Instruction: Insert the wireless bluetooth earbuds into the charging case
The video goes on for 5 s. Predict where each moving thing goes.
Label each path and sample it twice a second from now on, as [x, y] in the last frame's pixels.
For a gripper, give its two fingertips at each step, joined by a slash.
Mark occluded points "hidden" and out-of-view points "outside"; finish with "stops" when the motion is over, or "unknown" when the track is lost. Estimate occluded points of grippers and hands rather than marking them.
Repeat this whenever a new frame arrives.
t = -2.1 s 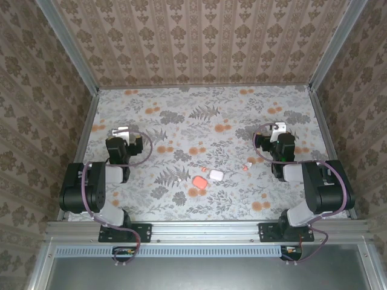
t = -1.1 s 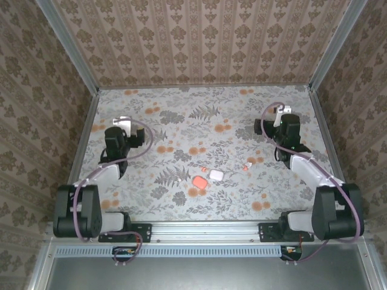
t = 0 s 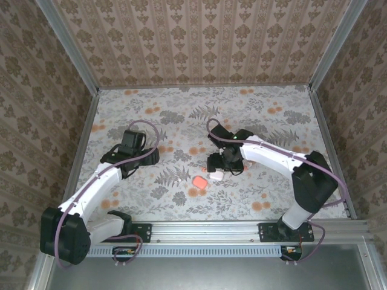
white charging case: [216, 175] [216, 175] [216, 176] hidden hidden [200, 145] [198, 146] [197, 145] stops
robot's left gripper: [137, 155]/[154, 154] [138, 155]/[155, 154] [138, 155]/[155, 154] [139, 155]/[156, 154] [161, 152]/[173, 156] [184, 151]/[193, 162] [192, 148]/[199, 159] [194, 147]/[201, 155] [195, 146]/[200, 153] [194, 146]/[199, 151] [192, 147]/[195, 151]
robot's right gripper: [213, 170]/[230, 170] [207, 173]/[224, 173] [208, 175]/[224, 175] [210, 177]/[223, 176] [206, 160]/[218, 161] [197, 146]/[205, 146] [194, 147]/[201, 147] [193, 147]/[199, 147] stops

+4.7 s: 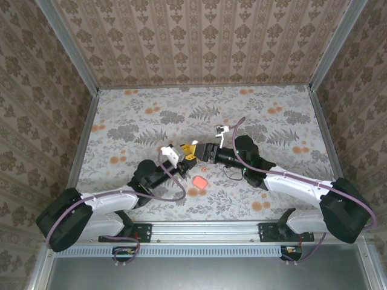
white charging case: [195, 146] [194, 147] [194, 149] [195, 153] [198, 156] [198, 157] [198, 157] [203, 159] [207, 163] [205, 165] [203, 166]
robot's left gripper: [194, 147]/[198, 151] [192, 147]/[195, 150] [192, 150]/[194, 153] [195, 155]/[196, 159] [198, 158]/[199, 163] [199, 158]/[200, 163] [199, 159]/[200, 163] [194, 152]/[198, 168] [193, 156]/[197, 172] [195, 162]/[197, 173] [197, 165]/[198, 173]
robot's right gripper: [191, 148]/[197, 148] [194, 149]/[202, 146] [209, 142]/[216, 134] [214, 160]/[215, 145] [212, 162]/[211, 148] [205, 164]/[202, 153] [204, 161]/[203, 157] [209, 162]/[208, 158] [214, 164]/[213, 161] [209, 170]/[208, 166] [206, 169]/[205, 165]

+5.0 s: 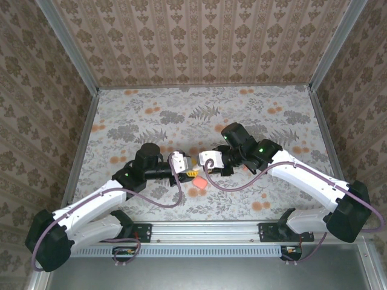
white charging case: [203, 166] [204, 164] [205, 163] [205, 163] [207, 162] [206, 167] [206, 168] [206, 167] [206, 165] [206, 163] [203, 157]
robot's right gripper: [206, 169]/[205, 165] [212, 171]/[212, 159] [212, 169]/[211, 155] [209, 168]/[208, 159] [210, 165]/[210, 161] [210, 170]/[209, 165] [209, 170]/[208, 166] [209, 171]/[207, 163] [209, 166]/[208, 157] [209, 157]/[209, 148] [209, 156]/[210, 146]

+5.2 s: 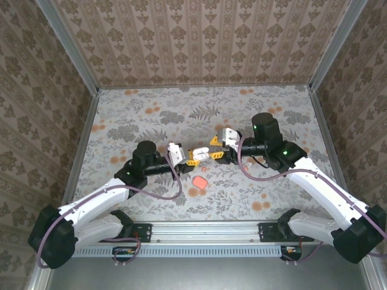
white charging case: [201, 153] [183, 141] [160, 137] [152, 140] [150, 140] [148, 140] [146, 140] [147, 139] [155, 139] [175, 141] [189, 147]
robot's left gripper: [198, 158]/[199, 161] [180, 145]/[183, 147] [159, 143]/[162, 143] [152, 144]/[155, 144] [145, 144]/[149, 144] [145, 144]/[148, 144] [145, 144]/[149, 144] [146, 144]/[149, 144] [150, 143]/[153, 144] [172, 145]/[175, 146] [186, 151]/[188, 154]
robot's right gripper: [210, 154]/[211, 144] [202, 152]/[205, 144] [196, 153]/[203, 154] [182, 167]/[189, 174] [177, 174]/[182, 181] [177, 177]/[182, 184] [177, 177]/[181, 182] [178, 178]/[181, 181] [179, 164]/[183, 168] [194, 150]/[198, 151] [203, 140]/[207, 139]

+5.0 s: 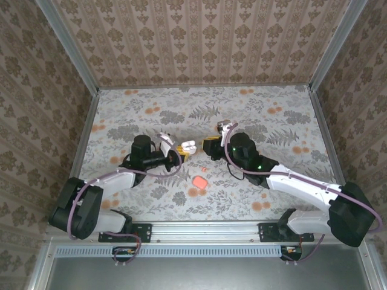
white charging case: [189, 147] [193, 150] [194, 150] [194, 150] [194, 150] [194, 150] [195, 149] [193, 151] [190, 154] [188, 155] [188, 156]
white earbud: hidden [197, 147] [195, 148] [192, 149] [191, 150] [193, 151] [193, 151] [191, 153] [189, 156] [186, 158] [186, 158]
robot's left gripper: [187, 152]/[188, 154] [192, 155]/[193, 158] [193, 154]/[194, 157] [193, 155]/[194, 158] [193, 154]/[194, 157] [193, 154]/[194, 158] [193, 153]/[194, 157] [190, 155]/[191, 157] [187, 159]/[188, 162] stops
robot's right gripper: [203, 140]/[207, 139] [197, 147]/[200, 144] [194, 152]/[197, 149] [191, 153]/[193, 149] [190, 154]/[192, 150] [189, 156]/[193, 148] [191, 151]/[198, 142] [211, 157]/[218, 147] [228, 173]/[226, 161] [227, 176]/[223, 167] [226, 176]/[221, 168]

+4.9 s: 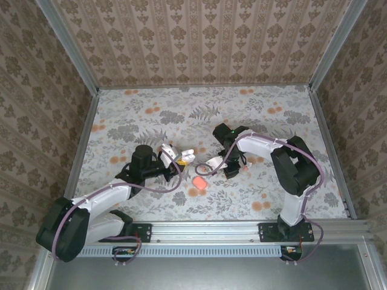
white charging case: [188, 156] [188, 156] [188, 157] [192, 152] [197, 149] [198, 147] [199, 144] stops
white earbud: [186, 158] [186, 158] [186, 159] [190, 155] [195, 152] [196, 150] [197, 148] [197, 146] stops
white earbud: [229, 178] [228, 178] hidden hidden [207, 143] [203, 142] [201, 143] stops
robot's left gripper: [185, 160]/[186, 163] [185, 160]/[186, 163] [185, 161]/[186, 164] [188, 156]/[190, 159] [195, 153]/[197, 156] [198, 151]/[200, 154] [199, 149]/[201, 152] [199, 148]/[201, 150] stops
robot's right gripper: [226, 176]/[222, 168] [224, 173]/[221, 169] [222, 172]/[220, 169] [210, 159]/[210, 155] [208, 142]/[210, 139] [203, 142]/[205, 139] [200, 146]/[202, 143] [198, 147]/[200, 144] stops

